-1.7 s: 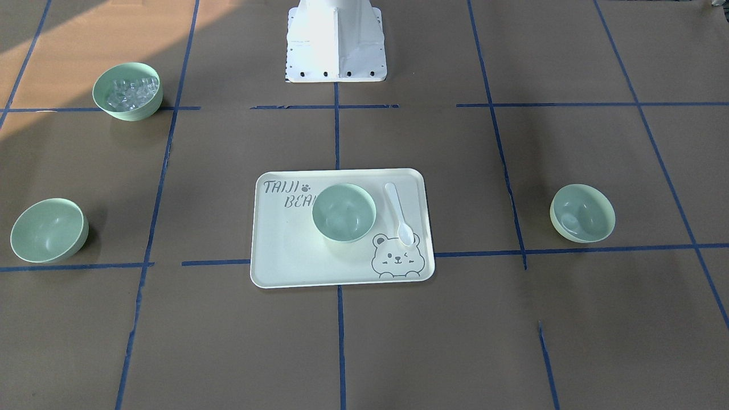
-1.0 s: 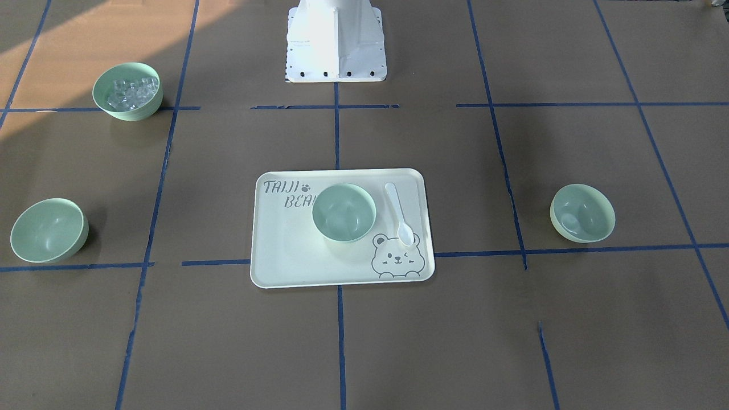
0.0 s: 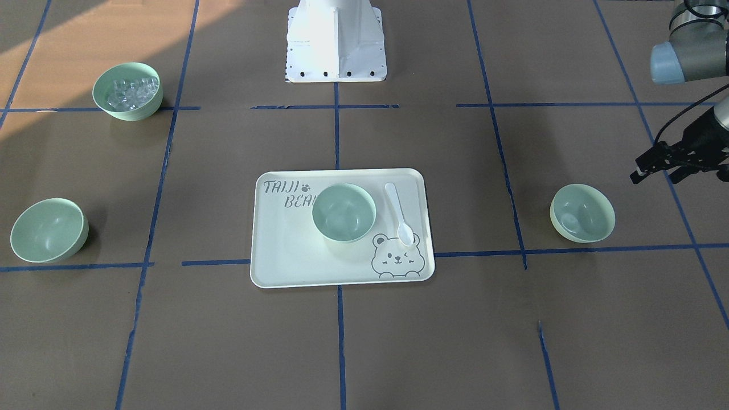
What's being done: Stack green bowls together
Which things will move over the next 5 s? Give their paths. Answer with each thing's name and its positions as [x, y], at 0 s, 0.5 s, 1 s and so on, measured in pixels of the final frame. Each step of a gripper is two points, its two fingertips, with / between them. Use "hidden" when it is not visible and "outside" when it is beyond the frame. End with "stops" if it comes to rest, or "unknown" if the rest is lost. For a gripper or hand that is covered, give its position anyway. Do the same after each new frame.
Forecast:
empty green bowl: [582, 213] [582, 213] [582, 213] [580, 212] [575, 209] [566, 204] [556, 204] [544, 204] [531, 204] [483, 200] [405, 194]
robot's left gripper: [671, 181]/[635, 181] [629, 194]/[596, 196] [623, 209]/[591, 212] [612, 216]/[598, 217] [600, 214]/[599, 214] [592, 203]/[590, 203] [582, 201]/[580, 202] [578, 199]/[576, 199] [570, 199]/[568, 200] [514, 196]/[512, 197] [430, 189]/[428, 189]
robot's right gripper: outside outside outside outside outside outside [15, 220]/outside [34, 229]/outside [31, 232]/[20, 233] [35, 225]/[33, 225] [29, 226]/[27, 226]

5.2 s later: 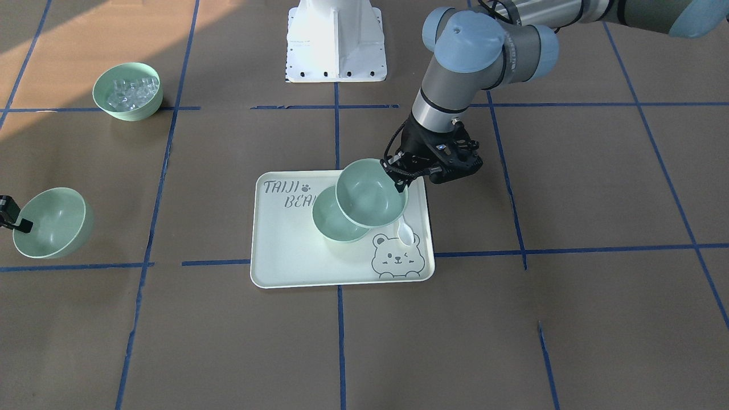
empty green bowl: [371, 194] [351, 197] [348, 203] [344, 209] stops
empty green bowl: [52, 223] [55, 224] [56, 224] [58, 224] [130, 218] [211, 211] [292, 204] [320, 204] [332, 205] [342, 206] [342, 206]
robot's left gripper: [402, 188]/[400, 189] [380, 193]/[378, 194] [377, 198]/[375, 199] [382, 200]/[366, 202] [408, 196]/[370, 200] [477, 202]/[434, 204] [553, 211]/[507, 210] [595, 216]/[547, 215] [599, 217]/[551, 216] [599, 217]/[551, 216] [614, 213]/[566, 212]
robot's right gripper: [31, 228]/[29, 228] [33, 230]/[32, 231] [34, 230]/[32, 231] [35, 231]/[34, 231] [70, 236]/[69, 236] [196, 226]/[194, 226] [276, 214]/[274, 215] [305, 211]/[304, 212] [314, 208]/[307, 210] [327, 208]/[294, 215] [288, 203]/[245, 209]

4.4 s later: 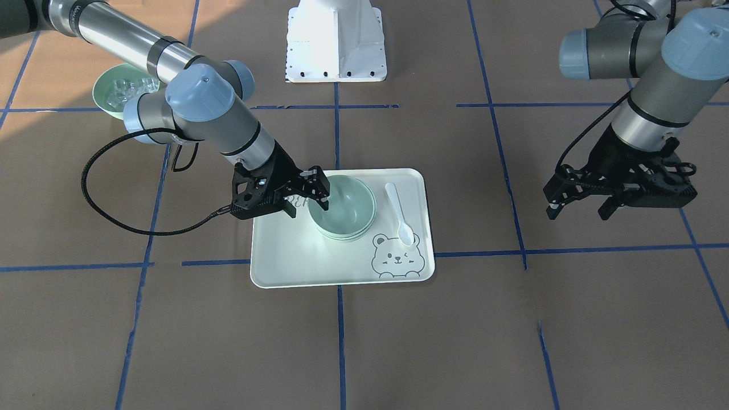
robot's left gripper: [599, 217]/[551, 216] [607, 215]/[559, 214] [664, 207]/[615, 203] outside/[694, 187] outside outside outside stops
robot's right gripper: [326, 208]/[297, 215] [305, 206]/[263, 212] [205, 188]/[157, 197] [76, 183]/[25, 197] outside outside outside outside outside stops

